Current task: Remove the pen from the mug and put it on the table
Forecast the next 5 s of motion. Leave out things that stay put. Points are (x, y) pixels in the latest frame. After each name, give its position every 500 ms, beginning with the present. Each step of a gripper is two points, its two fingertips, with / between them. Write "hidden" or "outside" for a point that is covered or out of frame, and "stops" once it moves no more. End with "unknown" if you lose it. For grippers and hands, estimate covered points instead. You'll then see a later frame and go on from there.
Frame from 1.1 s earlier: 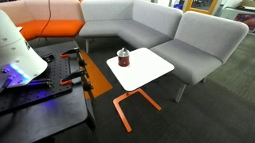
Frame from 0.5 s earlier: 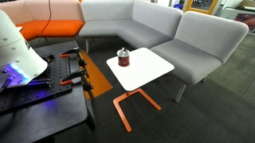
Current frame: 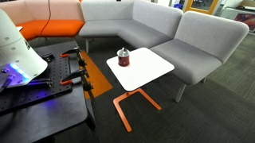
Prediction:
black and white pen: (124, 56) (124, 56) (124, 56) (124, 56) (124, 56) (124, 56) (124, 56) (124, 55) (125, 48) (131, 43) (139, 54)
gripper: (119, 1)/outside (122, 30)/(111, 27) (125, 31)/(114, 29) (126, 36)/(114, 34) (125, 47)/(118, 44) (127, 53)/(121, 50) (127, 55)/(122, 53) (126, 56)/(124, 55) (126, 46)/(124, 46) (137, 39)/(134, 39) (152, 56)/(149, 56)

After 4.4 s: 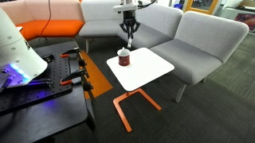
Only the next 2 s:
black and white pen: (130, 41) (138, 52) (145, 63) (148, 67) (148, 66)
gripper: (132, 39)/(130, 39) (151, 52)/(148, 52) (151, 64)/(149, 64) (151, 63)/(149, 63) (152, 64)/(145, 63)

